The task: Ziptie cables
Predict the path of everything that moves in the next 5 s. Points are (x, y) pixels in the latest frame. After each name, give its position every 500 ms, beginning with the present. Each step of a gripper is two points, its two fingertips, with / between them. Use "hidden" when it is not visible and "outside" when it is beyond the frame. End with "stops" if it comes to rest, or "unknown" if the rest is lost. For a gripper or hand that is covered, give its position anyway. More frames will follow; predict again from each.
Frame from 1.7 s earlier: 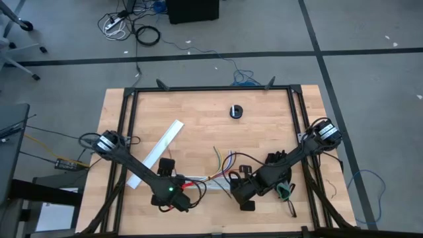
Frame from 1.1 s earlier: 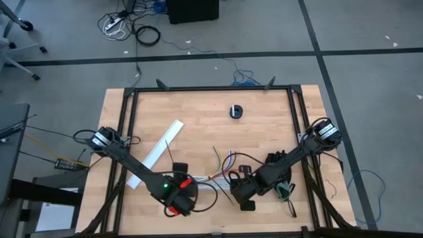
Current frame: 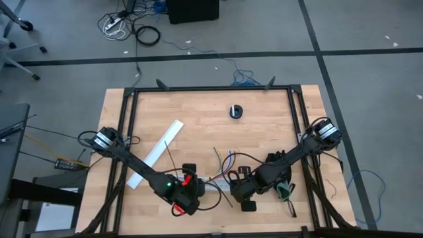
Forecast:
black zip tie: (221, 190) (217, 195) (213, 201) (210, 206) (210, 207) (210, 208) (210, 207) (211, 207) (210, 205) (212, 206) (213, 207)
robot's right gripper: (241, 192)/(241, 192) (240, 194)/(240, 193) (239, 192)/(239, 187) (232, 175)/(231, 171) (221, 166)/(220, 161) (214, 172)/(214, 167) (225, 173)/(223, 165) (225, 173)/(221, 162) (221, 174)/(217, 164) (221, 173)/(218, 169) (220, 171)/(220, 171)

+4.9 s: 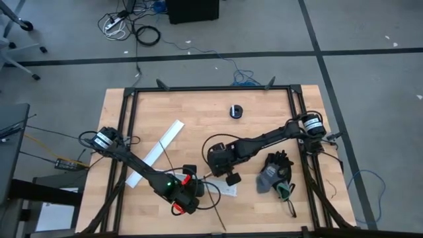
white slotted cable duct: (195, 182) (195, 183) (195, 184) (194, 184) (198, 183) (202, 182) (211, 181) stops
multicolored cable bundle: (200, 178) (202, 180) (203, 181) (204, 182) (205, 182) (206, 182) (212, 180) (217, 180) stops
black zip tie: (170, 163) (179, 159) (188, 156) (198, 153) (199, 153) (200, 153) (207, 152) (220, 154) (221, 154) stops
black zip tie: (214, 206) (206, 208) (199, 210) (191, 212) (195, 212) (199, 213) (203, 212) stops
robot's left gripper: (201, 186)/(201, 186) (201, 185)/(201, 185) (200, 188)/(200, 188) (185, 201)/(185, 201) (195, 213)/(195, 213) (206, 203)/(206, 203) (212, 195)/(212, 195) (202, 184)/(202, 184) (204, 165)/(202, 170) (208, 154)/(202, 157) (213, 160)/(206, 161)
robot's right gripper: (219, 169)/(219, 169) (226, 185)/(226, 185) (225, 187)/(225, 187) (224, 187)/(224, 187) (224, 187)/(224, 187) (229, 193)/(229, 193) (239, 196)/(239, 196) (239, 200)/(239, 199) stops

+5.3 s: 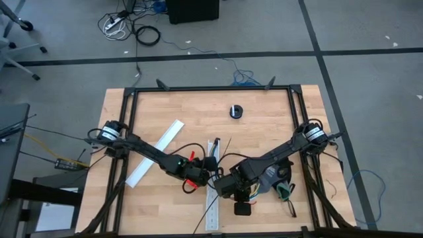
white slotted cable duct: (213, 184) (213, 183) (213, 186) (208, 189) (208, 191) (209, 193) (210, 194) (210, 194) (207, 191) (204, 188) (201, 186)
multicolored cable bundle: (217, 181) (216, 180) (213, 182) (210, 188) (211, 189) (212, 188) (212, 190) (213, 193) (210, 190) (207, 187) (204, 185)
black zip tie: (223, 157) (213, 159) (202, 161) (189, 160) (180, 165) (175, 170) (174, 172) (176, 175) (174, 175) stops
black zip tie: (205, 214) (206, 214) (208, 214) (213, 212) (218, 212) (225, 212) (228, 213) (228, 214) (225, 213) (222, 211) (219, 210)
robot's left gripper: (212, 161)/(206, 161) (207, 162)/(206, 162) (196, 168)/(196, 168) (188, 179)/(188, 179) (185, 191)/(185, 191) (187, 193)/(187, 193) (190, 199)/(190, 199) (190, 198)/(190, 198) (191, 196)/(191, 196) (187, 194)/(187, 194) (182, 194)/(182, 194)
robot's right gripper: (241, 202)/(241, 202) (240, 202)/(240, 202) (239, 202)/(239, 202) (237, 200)/(237, 200) (238, 195)/(238, 195) (242, 191)/(242, 191) (242, 194)/(242, 193) (241, 195)/(241, 195) (238, 197)/(238, 194) (237, 195)/(236, 186) (250, 175)/(247, 167)

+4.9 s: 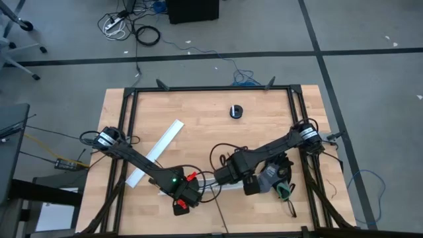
white slotted cable duct: (202, 186) (197, 185) (192, 184) (191, 185) (192, 185) (192, 185) (191, 185) (191, 185) (192, 188) (193, 190) (195, 191)
multicolored cable bundle: (205, 184) (199, 185) (193, 185) (192, 186) (192, 186) (192, 186) (191, 186) (190, 186) (191, 189) (191, 191) (192, 192)
robot's left gripper: (182, 193)/(182, 193) (176, 197)/(176, 197) (173, 198)/(173, 198) (172, 196)/(172, 196) (172, 197)/(172, 197) (172, 197)/(172, 197) (172, 197)/(172, 197) (172, 197)/(172, 197) (173, 198)/(173, 198) (173, 199)/(173, 199) (178, 203)/(178, 203)
robot's right gripper: (251, 176)/(248, 168) (234, 167)/(231, 161) (237, 155)/(233, 149) (217, 159)/(214, 154) (212, 170)/(208, 166) (215, 173)/(211, 169) (218, 172)/(215, 169) (216, 167)/(216, 167) (222, 177)/(222, 177) (222, 184)/(222, 184) (225, 188)/(225, 188)

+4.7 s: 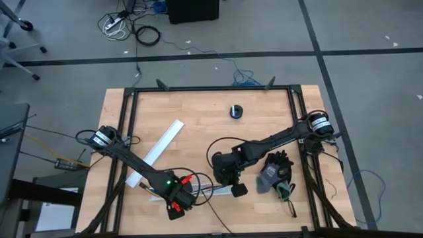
white slotted cable duct: (193, 191) (196, 191) (198, 192) (200, 192) (200, 191) stops
black zip tie: (217, 216) (217, 214) (216, 213) (216, 210) (215, 206) (214, 202) (212, 194) stops
robot's left gripper: (174, 199)/(174, 199) (180, 203)/(180, 203) (182, 202)/(182, 202) (183, 202)/(183, 202) (183, 201)/(183, 201) (183, 200)/(183, 200) (182, 201)/(182, 201) (182, 201)/(182, 201) (184, 198)/(184, 198) stops
robot's right gripper: (224, 186)/(224, 186) (225, 186)/(225, 186) (227, 186)/(227, 186) (229, 185)/(229, 185) (231, 192)/(230, 187) (228, 186)/(226, 181) (228, 166)/(226, 161) (228, 154)/(228, 150) (222, 161)/(222, 157) (221, 161)/(221, 160) (229, 172)/(229, 172)

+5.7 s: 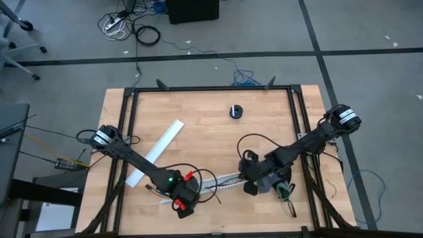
white slotted cable duct: (202, 188) (202, 188) (203, 187) (205, 186) (205, 186) (204, 186) (205, 185) (207, 183) (209, 180) stops
multicolored cable bundle: (199, 189) (200, 189) (200, 187) (202, 186) (202, 186) (201, 186) (202, 185) (204, 183) (206, 181) stops
black zip tie: (176, 183) (177, 183) (178, 182) (179, 182) (180, 181) (179, 180) (179, 178) (180, 175) (182, 172) stops
black zip tie: (215, 192) (216, 194) (218, 195) (219, 193) (219, 195) (219, 195) (220, 194) (222, 191) (223, 189) stops
robot's left gripper: (184, 198)/(184, 198) (184, 198)/(184, 198) (184, 198)/(184, 198) (186, 194)/(186, 197) (190, 184)/(191, 190) (168, 181)/(170, 187) (162, 193)/(165, 198) (168, 186)/(171, 191) (173, 179)/(176, 184) stops
robot's right gripper: (239, 177)/(239, 177) (241, 178)/(241, 176) (236, 176)/(235, 168) (241, 169)/(240, 162) (243, 168)/(242, 160) (231, 165)/(230, 156) (203, 173)/(201, 166) (187, 186)/(184, 180) (183, 183)/(180, 177) (186, 181)/(184, 175) (184, 178)/(183, 173)

